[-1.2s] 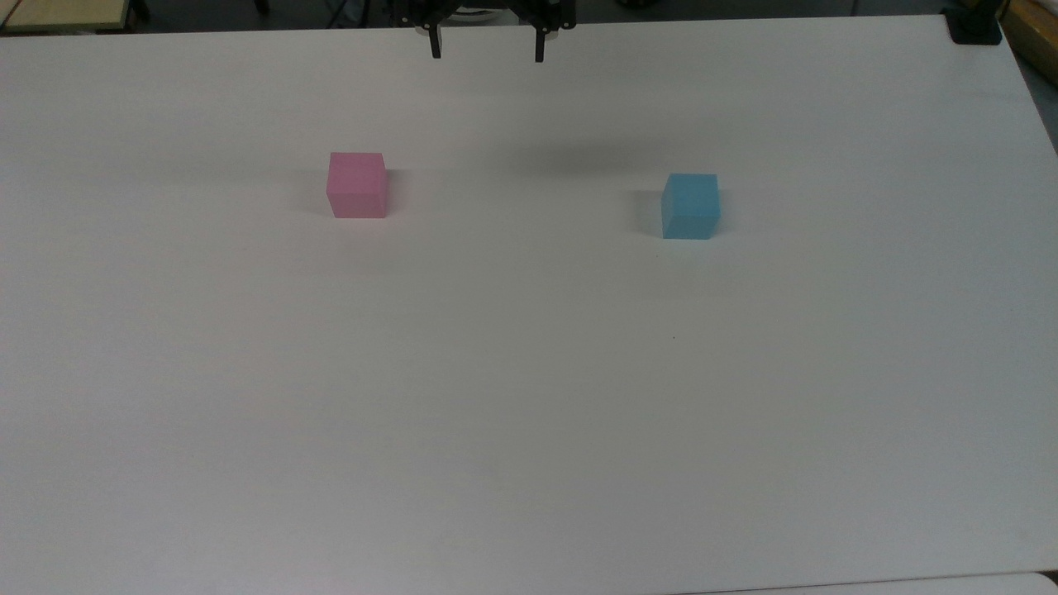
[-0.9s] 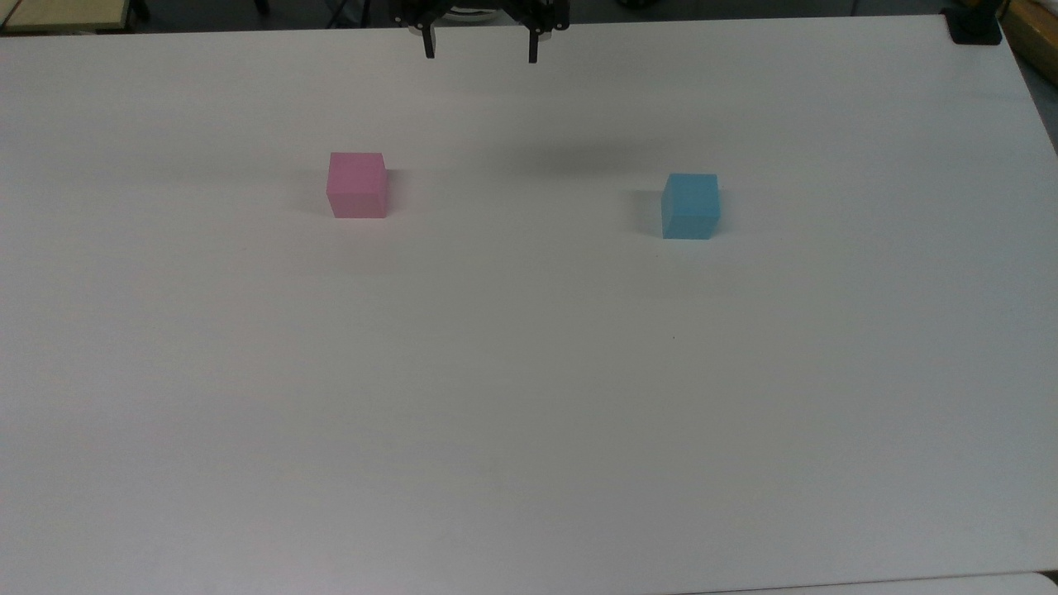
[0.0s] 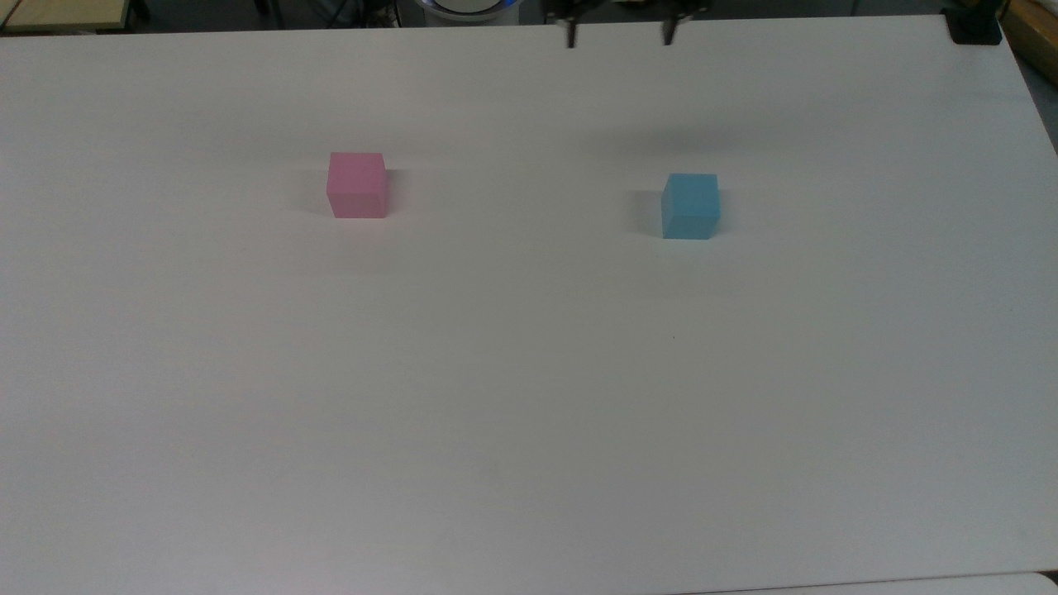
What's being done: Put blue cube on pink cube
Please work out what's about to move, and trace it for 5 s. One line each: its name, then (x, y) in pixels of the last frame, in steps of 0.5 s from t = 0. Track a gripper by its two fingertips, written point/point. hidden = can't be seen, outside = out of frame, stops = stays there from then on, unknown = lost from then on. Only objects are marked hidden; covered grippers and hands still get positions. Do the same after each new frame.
blue cube: (691, 207) (691, 207) (691, 207) (691, 207) (691, 207) (693, 208) (706, 142) (697, 66) (622, 53) (467, 52) (372, 48)
black two-finger gripper: (570, 46)/(668, 45) (666, 40)/(764, 40) (679, 134)/(764, 139) (664, 181)/(739, 186) (658, 200)/(730, 205) (665, 206)/(723, 204) (675, 143)/(740, 134) (662, 68)/(736, 53) (585, 51)/(661, 45) (430, 37)/(502, 57) (336, 34)/(408, 53)

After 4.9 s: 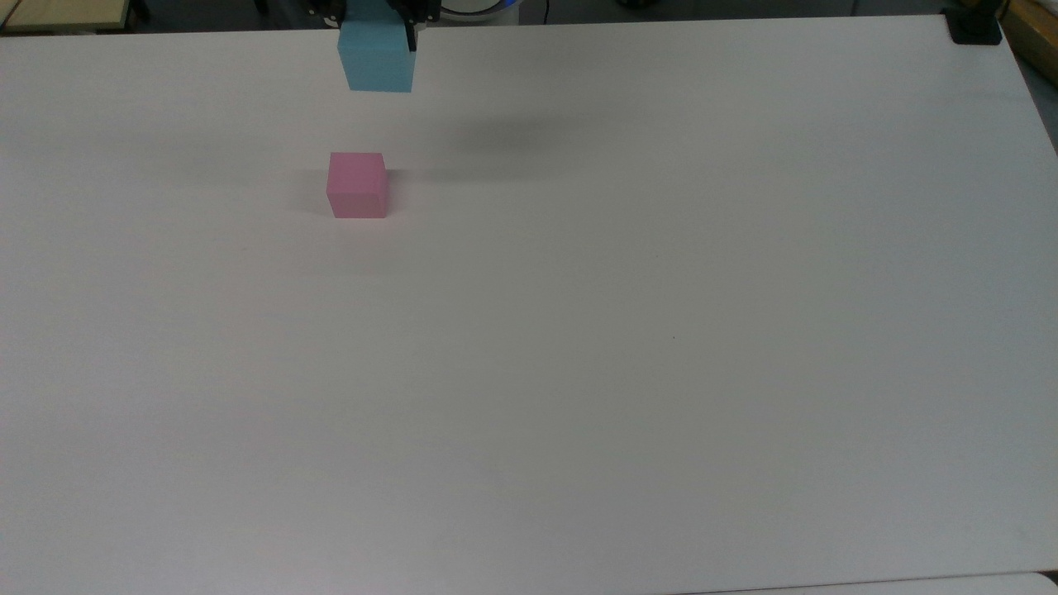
blue cube: (377, 45) (335, 79) (336, 124) (336, 149) (341, 154) (345, 158) stops
black two-finger gripper: (341, 30)/(413, 50) (300, 65)/(368, 85) (304, 114)/(367, 129) (304, 139)/(364, 152) (310, 144)/(369, 157) (312, 149)/(375, 160) (305, 146)/(383, 153) (301, 110)/(385, 118) (322, 54)/(421, 59) (387, 27)/(493, 32) (387, 20)/(493, 25)

